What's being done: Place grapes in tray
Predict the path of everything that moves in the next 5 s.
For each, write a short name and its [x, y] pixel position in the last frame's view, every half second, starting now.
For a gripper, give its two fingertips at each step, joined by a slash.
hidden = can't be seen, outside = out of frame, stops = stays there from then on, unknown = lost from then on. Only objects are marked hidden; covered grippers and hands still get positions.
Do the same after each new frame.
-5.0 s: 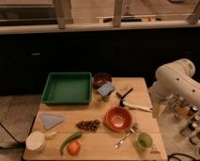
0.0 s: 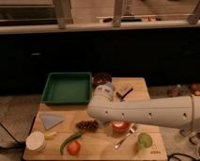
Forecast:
robot's right gripper: [109, 134]/[99, 112] [107, 135]/[97, 113] [105, 136]/[96, 113] [102, 137]/[94, 115] [99, 139]/[92, 116] [96, 140]/[90, 118] [95, 141]/[90, 118] [95, 141]/[89, 119] [94, 142]/[89, 120] [94, 143]/[88, 121] [93, 143]/[88, 122]

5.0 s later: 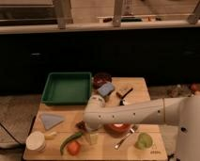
robot's right gripper: [93, 143]/[88, 122] [93, 144]/[88, 122] [94, 145]/[88, 123] [94, 145]/[88, 123] [94, 145]/[88, 123] [94, 146]/[88, 124] [94, 146]/[88, 124] [94, 147]/[88, 125] [94, 148]/[89, 126] stops

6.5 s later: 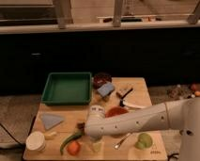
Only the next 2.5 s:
robot's right gripper: [97, 151]/[90, 129] [96, 147]/[88, 125] [94, 143]/[87, 121] [93, 141]/[87, 120] [92, 138]/[88, 121] [90, 131]/[89, 127]

